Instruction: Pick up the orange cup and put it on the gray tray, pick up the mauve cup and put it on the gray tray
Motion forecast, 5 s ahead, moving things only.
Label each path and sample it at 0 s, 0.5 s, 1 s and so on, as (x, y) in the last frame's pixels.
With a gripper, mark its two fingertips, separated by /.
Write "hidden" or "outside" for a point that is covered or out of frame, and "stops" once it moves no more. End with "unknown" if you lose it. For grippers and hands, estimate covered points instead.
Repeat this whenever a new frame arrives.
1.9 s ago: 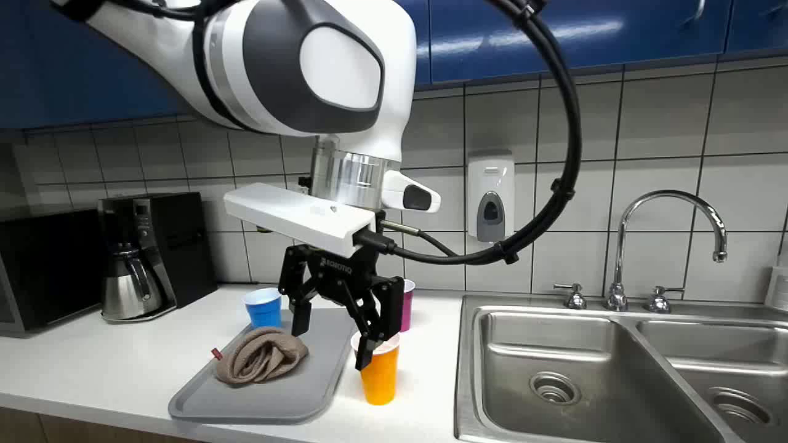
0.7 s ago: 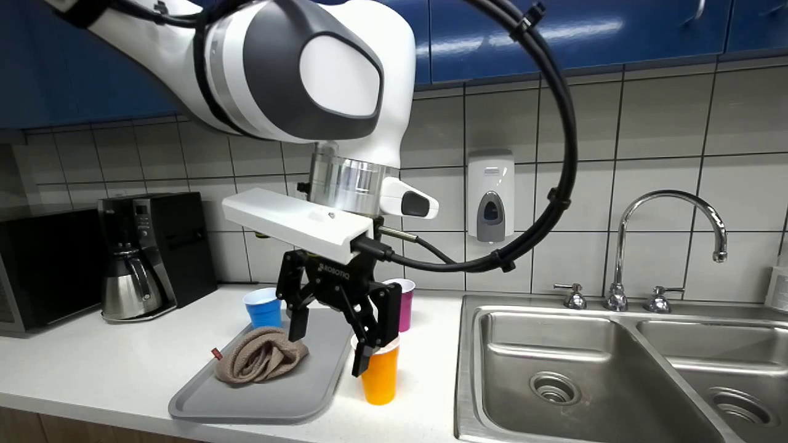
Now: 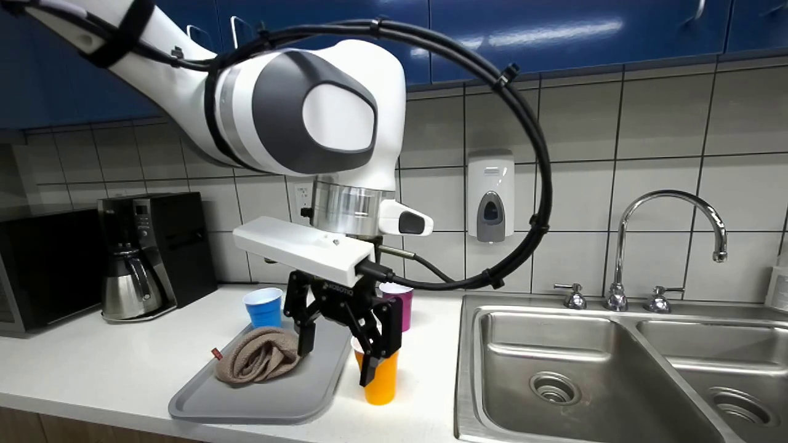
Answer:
gripper: (367, 381)/(308, 356) (365, 386)/(307, 367) (366, 377)/(310, 365) (369, 358)/(316, 352) (377, 342)/(328, 339) (378, 340)/(333, 336) (380, 349)/(338, 344) (382, 352)/(340, 348) (370, 356)/(351, 353) (362, 353)/(361, 353) (363, 342)/(362, 342)

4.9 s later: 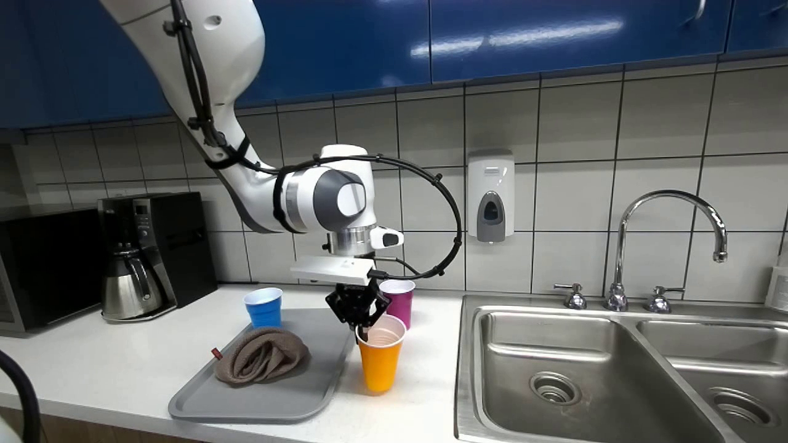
orange cup: (380, 354) (367, 342) (334, 343) (313, 353) (302, 363) (293, 367) stops
gripper: (363, 343)/(362, 343) (351, 332)/(350, 332) (316, 334)/(315, 334) (295, 345)/(294, 345) (284, 356)/(282, 356) (273, 361)/(272, 362) (275, 360)/(273, 360) (277, 362)/(276, 363) (289, 362)/(265, 367) (300, 350)/(253, 360) (301, 334)/(254, 342)

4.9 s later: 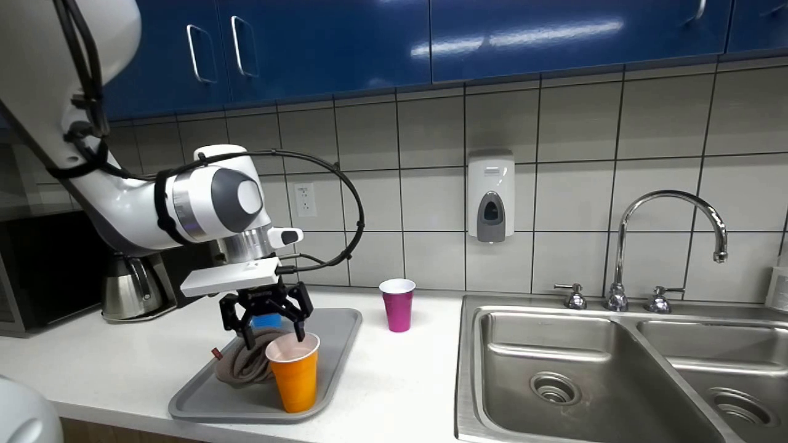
gripper: (300, 338)/(254, 347) (307, 320)/(263, 325) (329, 298)/(288, 301) (336, 297)/(296, 298) (336, 297)/(296, 298) (337, 297)/(296, 299) (344, 290)/(306, 291) (357, 280)/(323, 280) (378, 277)/(348, 277) (389, 281)/(361, 280) (395, 281)/(368, 280)

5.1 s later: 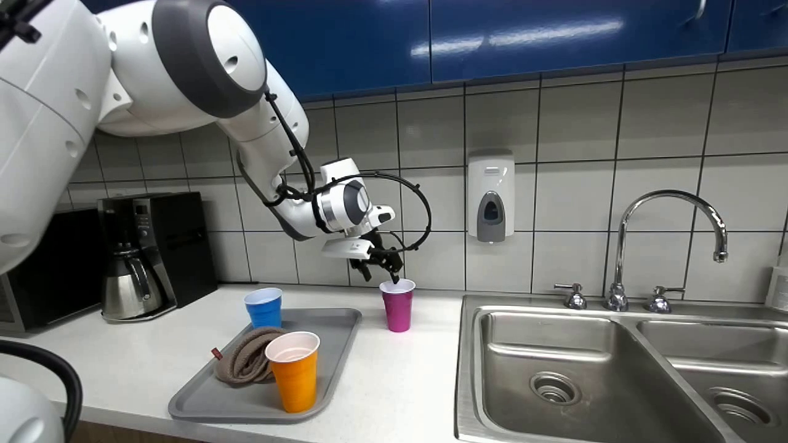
mauve cup: (398, 305) (398, 305) (398, 305) (398, 305) (400, 303) (392, 300) (380, 297) (368, 294) (354, 293) (341, 294) (338, 301)
gripper: (396, 282)/(370, 281) (401, 286)/(374, 285) (401, 288)/(375, 287) (398, 291)/(379, 290) (392, 292)/(388, 292) (396, 290)/(395, 290) (385, 282)/(384, 282) (361, 278)/(360, 278) (343, 282)/(342, 282) (328, 282)/(326, 282) (325, 289)/(324, 289)

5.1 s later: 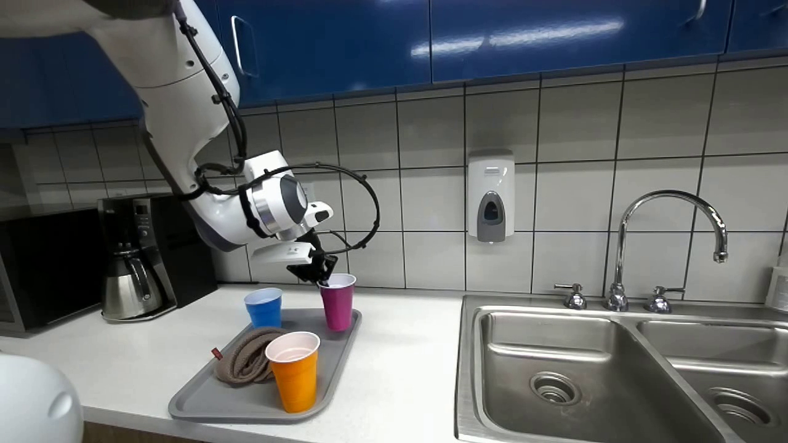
gripper: (326, 290)/(324, 290) (325, 290)/(324, 291) (325, 287)/(324, 288) (329, 291)/(328, 291) (337, 292)/(322, 291) (340, 286)/(315, 286) (337, 270)/(312, 269) stops

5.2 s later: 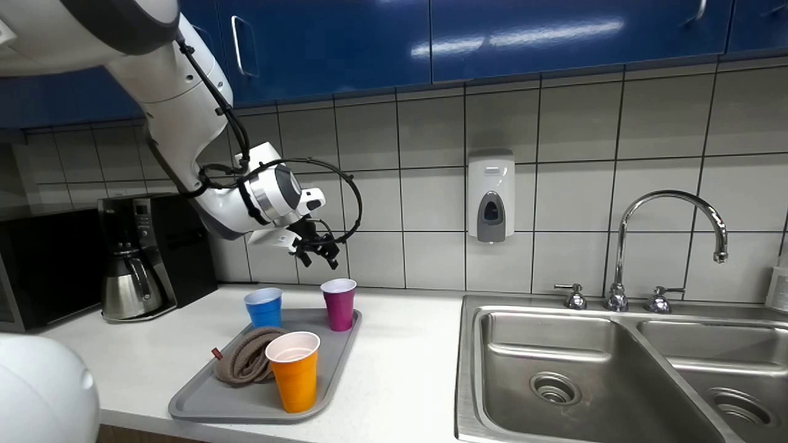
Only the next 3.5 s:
gripper: (335, 266)/(309, 265) (337, 263)/(311, 261) (335, 261)/(307, 260) (329, 270)/(298, 267) (331, 272)/(297, 269) (331, 283)/(294, 281) (340, 280)/(301, 278) (355, 290)/(315, 289)

